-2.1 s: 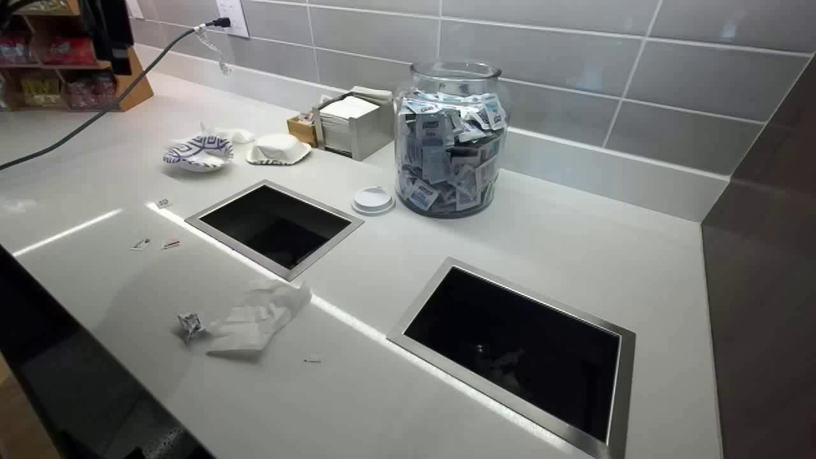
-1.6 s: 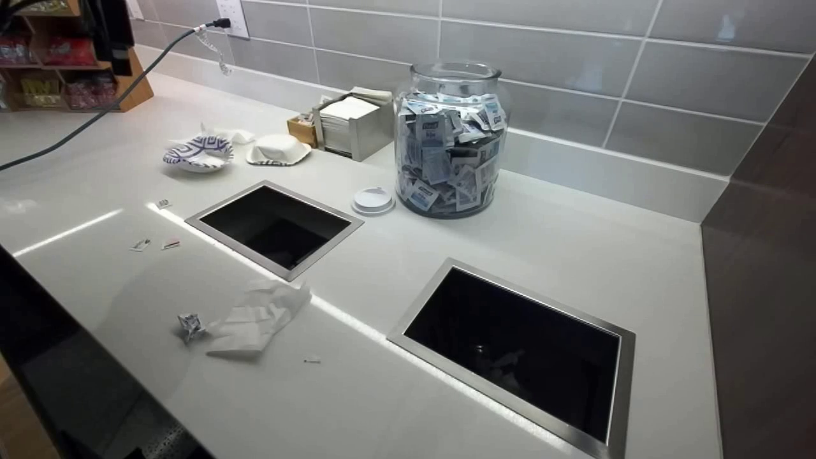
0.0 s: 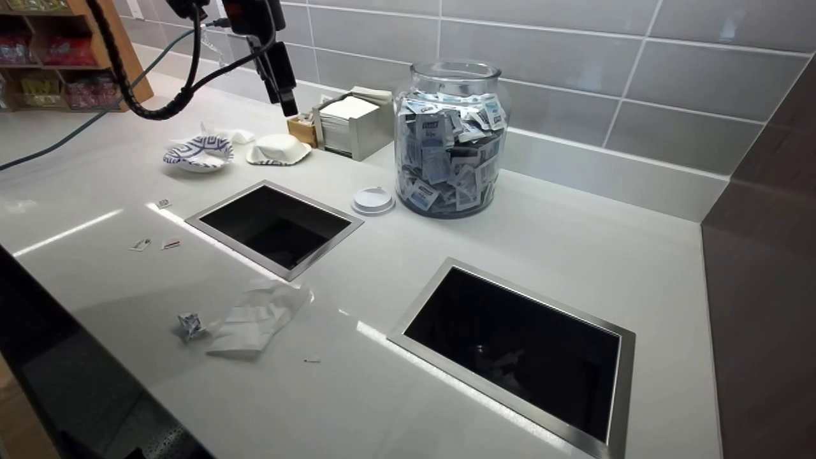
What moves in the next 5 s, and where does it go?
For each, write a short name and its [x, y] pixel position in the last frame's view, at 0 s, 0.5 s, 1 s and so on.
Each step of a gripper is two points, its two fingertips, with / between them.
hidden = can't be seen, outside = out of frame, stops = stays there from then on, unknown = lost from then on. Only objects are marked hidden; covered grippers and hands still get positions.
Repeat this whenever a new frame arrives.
white plastic cup lid: [372, 200] [372, 200] [372, 200] [372, 200] [372, 200] [374, 199] [374, 199] [361, 197] [347, 194] stops
gripper: [294, 116]/[280, 105] [342, 155]/[327, 142] [359, 179]/[343, 163] [366, 189]/[350, 171] [370, 196]/[352, 179] [372, 189]/[353, 173] [369, 188]/[350, 172] [353, 185]/[334, 168] [336, 178]/[318, 161] [350, 170]/[327, 155] [351, 193]/[323, 181]

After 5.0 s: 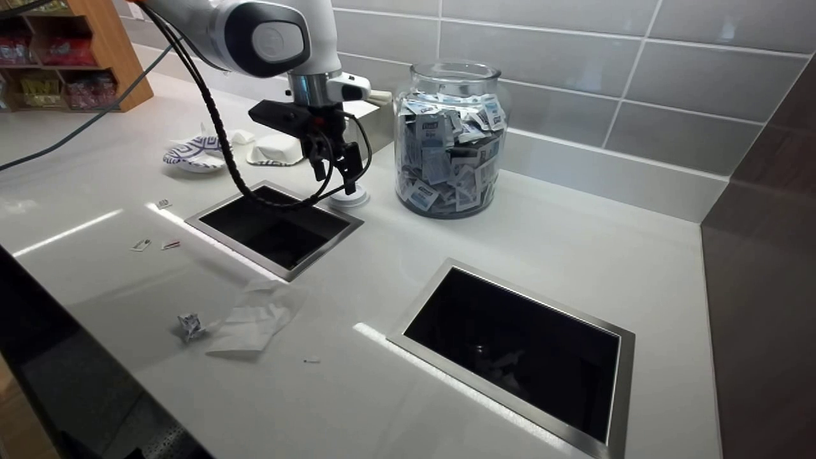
white plastic cup lid: [348, 196] [348, 195] [347, 194] [348, 185] [381, 160] [381, 159] [381, 159] [381, 159] [380, 159] [370, 166] [354, 171]
gripper: [351, 193]/[323, 181] [358, 200]/[329, 189] [359, 201]/[329, 191] [359, 202]/[335, 195] [346, 197]/[342, 196] [367, 170]/[352, 167] [377, 141]/[358, 137] [378, 149]/[377, 149] [380, 161]/[380, 161] [369, 168]/[369, 168] [351, 177]/[351, 177]

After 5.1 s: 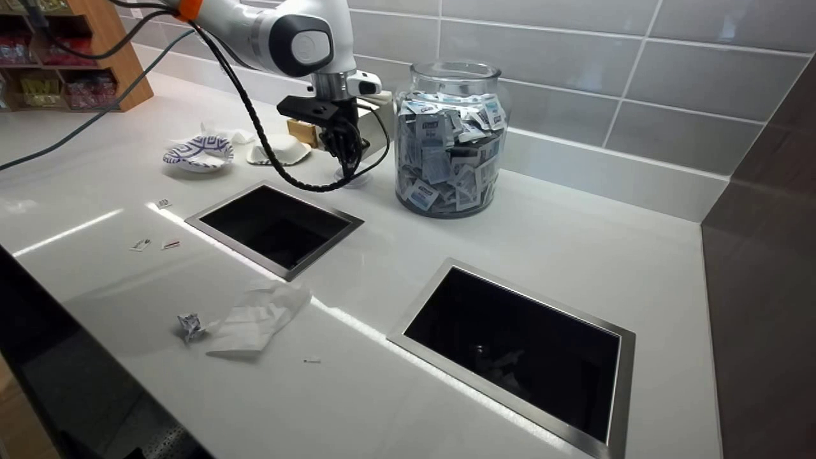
gripper: [350, 177]/[350, 177] [349, 179]/[349, 179] [348, 178]/[347, 178] [346, 179]/[346, 179] [337, 172]/[337, 172] [343, 165]/[341, 164] [354, 171]/[341, 162] [354, 182]/[337, 167] [353, 183]/[336, 168] [351, 178]/[335, 162] [349, 179]/[333, 162]

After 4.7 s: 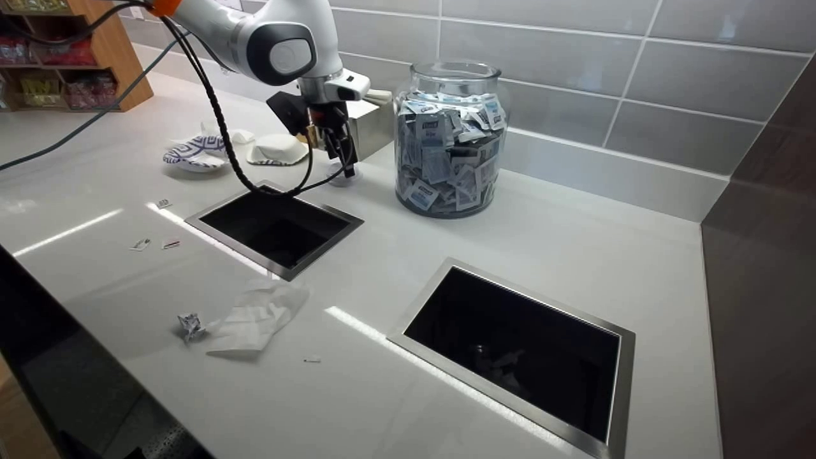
gripper: [351, 177]/[335, 160] [349, 181]/[333, 164] [351, 185]/[336, 168] [351, 180]/[340, 170] [348, 174]/[347, 173] [348, 174]/[348, 174] [348, 175]/[348, 174] [348, 174]/[348, 174] [352, 168]/[341, 162] [352, 160]/[333, 150] [349, 164]/[334, 157]

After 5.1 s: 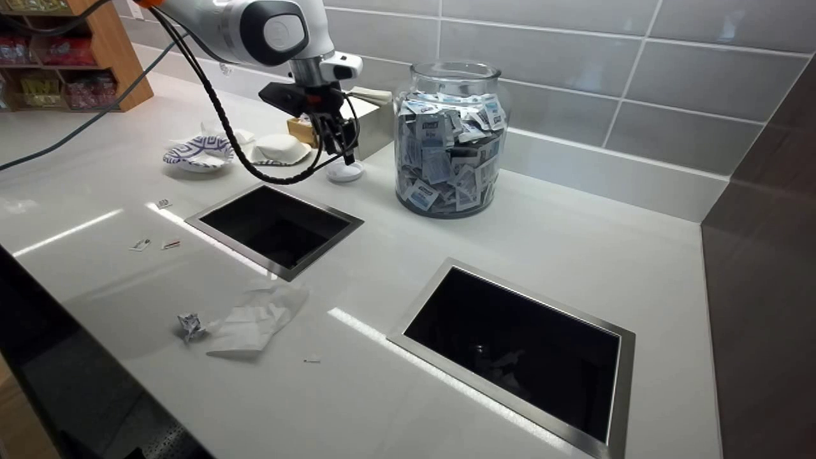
gripper: [350, 164]/[334, 156] [363, 176]/[341, 164] [361, 184]/[340, 171] [354, 184]/[347, 179] [336, 173]/[336, 173] [348, 162]/[347, 162] [355, 170]/[354, 171] [357, 188]/[356, 188] [360, 189]/[360, 189] [362, 189]/[361, 190] [365, 177]/[365, 177]

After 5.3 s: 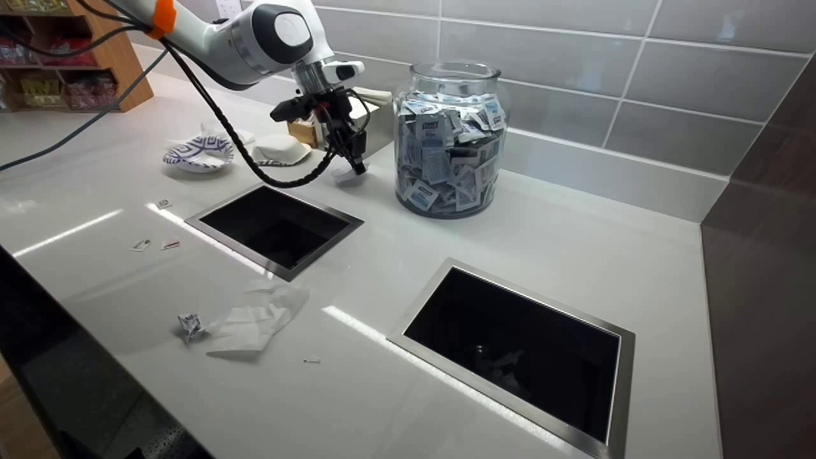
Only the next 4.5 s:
white plastic cup lid: [349, 172] [347, 172] [344, 172] [350, 180] [347, 187] [353, 188] [359, 189] stops
gripper: [362, 173]/[362, 173] [353, 164]/[353, 164] [356, 167]/[355, 167] [363, 177]/[363, 178] [363, 186]/[363, 187] [368, 188]/[368, 189] [370, 164]/[364, 172] [362, 155]/[347, 162] [353, 184]/[335, 175] [363, 194]/[342, 179]

